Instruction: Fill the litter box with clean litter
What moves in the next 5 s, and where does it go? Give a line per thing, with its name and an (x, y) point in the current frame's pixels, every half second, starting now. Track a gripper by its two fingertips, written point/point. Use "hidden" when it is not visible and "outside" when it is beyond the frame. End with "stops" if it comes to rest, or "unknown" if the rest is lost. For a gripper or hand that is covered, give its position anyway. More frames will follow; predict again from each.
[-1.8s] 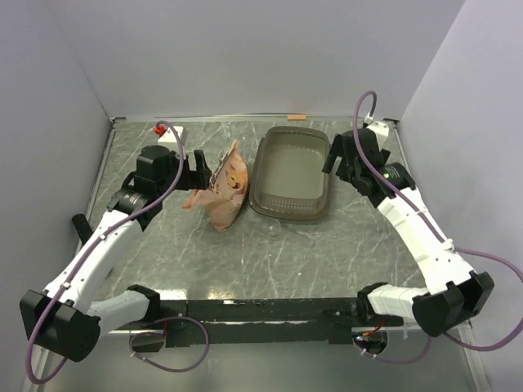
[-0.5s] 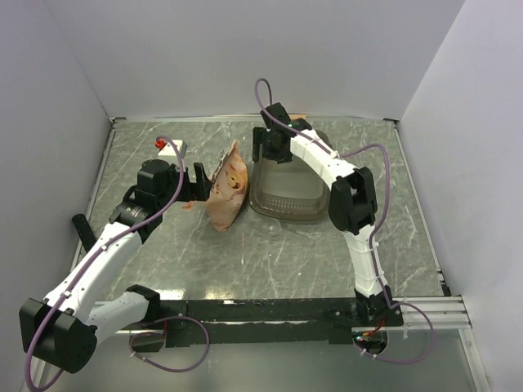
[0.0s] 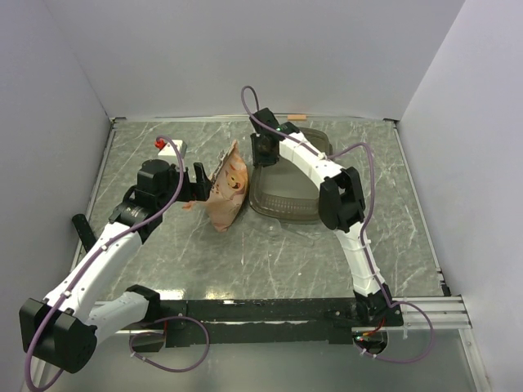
gray litter box: (291, 174) (289, 161) (284, 154) stops
orange cat litter bag: (226, 189) (226, 189) (226, 189) (226, 189) (226, 189) (226, 189) (229, 201) (224, 207) (223, 207) (223, 207) (228, 216)
long beige bag clip: (221, 167) (221, 167) (221, 167) (221, 167) (221, 167) (221, 167) (227, 177) (222, 182) (221, 182) (221, 183) (228, 196)
clear plastic scoop: (280, 228) (280, 228) (280, 228) (280, 228) (280, 228) (280, 228) (280, 228) (280, 228) (280, 228) (299, 207) (339, 192)
robot's left gripper: (184, 182)/(211, 184) (185, 182)/(211, 184) (185, 182)/(211, 184) (187, 182)/(213, 185) (199, 190)/(222, 195) (215, 195)/(215, 195) (216, 208)/(216, 208) (207, 213)/(207, 213) (206, 213)/(206, 213) (205, 213)/(205, 213) (215, 224)/(215, 224)
robot's right gripper: (257, 166)/(263, 166) (260, 166)/(262, 165) (252, 170)/(263, 162) (264, 155)/(282, 143) (274, 182)/(294, 172) (286, 221)/(306, 212) (283, 237)/(301, 227) (270, 228)/(286, 219) (278, 227)/(278, 226) (291, 212)/(291, 212) (350, 187)/(351, 187)

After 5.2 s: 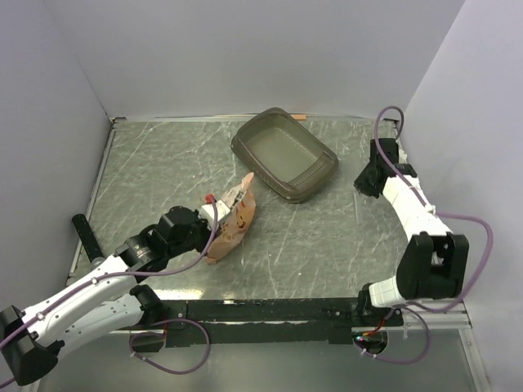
orange cat litter bag: (231, 221) (239, 227) (247, 228) (260, 242) (272, 238) (275, 230) stops
long beige bag clip: (233, 203) (246, 213) (258, 209) (269, 223) (282, 224) (284, 213) (277, 212) (275, 212) (278, 212) (289, 217) (299, 201)
clear plastic scoop: (356, 189) (358, 194) (349, 197) stops
robot's left gripper: (221, 232)/(221, 232) (236, 243)/(236, 243) (248, 236)/(248, 236) (252, 258)/(252, 258) (250, 234)/(250, 234) (254, 192)/(254, 196) (235, 168)/(241, 180) (218, 190)/(229, 198) (207, 198)/(221, 205) stops
robot's right gripper: (360, 190)/(360, 190) (358, 190)/(366, 197) (357, 169)/(376, 184) (340, 155)/(362, 168) (318, 158)/(342, 165) (287, 190)/(309, 186) (283, 202)/(302, 189) (279, 213)/(292, 195) (284, 222)/(296, 204) (292, 214)/(292, 214) (305, 200)/(305, 200)

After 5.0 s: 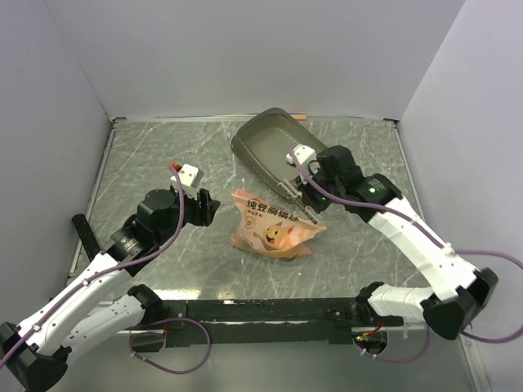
long beige bag clip: (298, 201) (340, 201) (335, 230) (331, 230) stops
robot's left gripper: (204, 196)/(219, 202) (205, 198)/(217, 203) (199, 196)/(215, 201) (208, 188)/(227, 191) (220, 191)/(235, 186) (234, 206)/(245, 198) (236, 201)/(247, 193) (245, 192)/(249, 188) (248, 193)/(248, 193) (245, 199)/(245, 199) (243, 206)/(243, 206)
robot's right gripper: (305, 200)/(305, 200) (345, 200)/(345, 200) (339, 229)/(339, 229) (326, 218)/(350, 221) (326, 201)/(352, 205) (323, 208)/(348, 211) (322, 209)/(347, 211) (320, 211)/(345, 213) (313, 208)/(336, 207) (283, 168)/(304, 152) (259, 193)/(267, 172)

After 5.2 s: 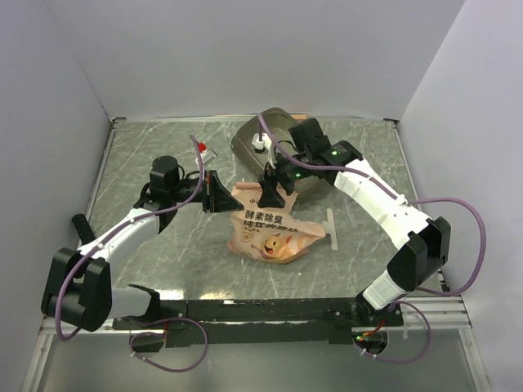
orange cat litter bag: (270, 225) (270, 226) (264, 221) (246, 212) (234, 205) stops
robot's left gripper: (243, 207)/(243, 207) (241, 206)/(241, 206) (195, 159)/(207, 161) (178, 176)/(192, 176) (175, 181)/(189, 180) (174, 175)/(190, 175) (194, 155)/(209, 157) (197, 156)/(211, 159) (195, 158)/(210, 162) stops
robot's right gripper: (258, 205)/(264, 184) (261, 210)/(261, 210) (254, 201)/(254, 201) (233, 182)/(233, 182) (222, 183)/(222, 183) (236, 169)/(258, 149) (278, 193)/(278, 193) (258, 192)/(258, 192) (248, 189)/(248, 189) (244, 197)/(244, 197) (242, 200)/(242, 200)

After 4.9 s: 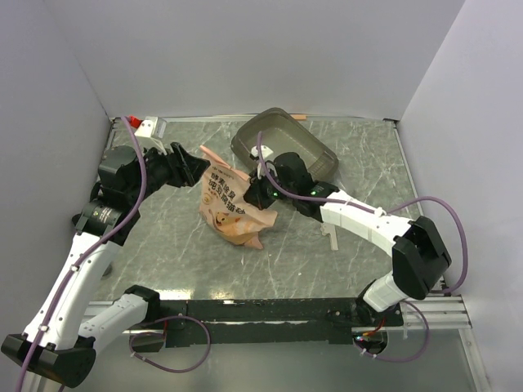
orange cat litter bag: (233, 203) (233, 203) (233, 203) (233, 203) (233, 203) (233, 203) (233, 204) (233, 206) (239, 214) (242, 196) (244, 194)
robot's right gripper: (243, 198)/(243, 198) (238, 209)/(249, 199) (242, 211)/(258, 196) (256, 194)/(275, 181) (251, 201)/(268, 190) (247, 206)/(263, 197) (253, 205)/(257, 203) (260, 202)/(260, 202) (265, 198)/(265, 198) (259, 190)/(266, 182) (314, 167)/(337, 160)

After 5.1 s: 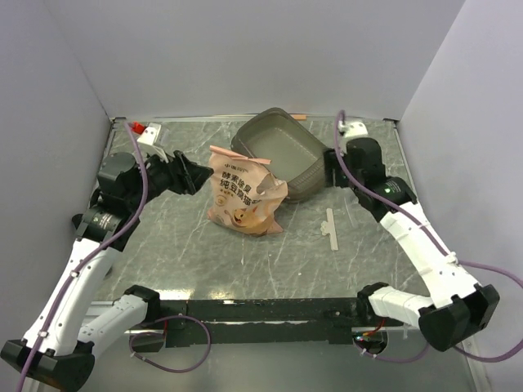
clear plastic scoop: (346, 197) (346, 197) (346, 197) (346, 197) (332, 155) (291, 177) (269, 200) (256, 205) (249, 209) stops
robot's left gripper: (197, 165)/(212, 170) (198, 183)/(214, 188) (200, 185)/(216, 189) (200, 186)/(217, 190) (198, 172)/(215, 177) (211, 165)/(224, 180) (222, 176)/(228, 199) (226, 175)/(230, 198) (229, 175)/(233, 197) (230, 175)/(234, 197) (233, 190)/(233, 190)
robot's right gripper: (326, 172)/(349, 168) (342, 206)/(364, 208) (339, 216)/(358, 218) (345, 219)/(351, 219) (330, 182)/(336, 182) (298, 212)/(303, 208) (291, 243)/(293, 238) (281, 245)/(283, 240) (277, 246)/(278, 241) stops

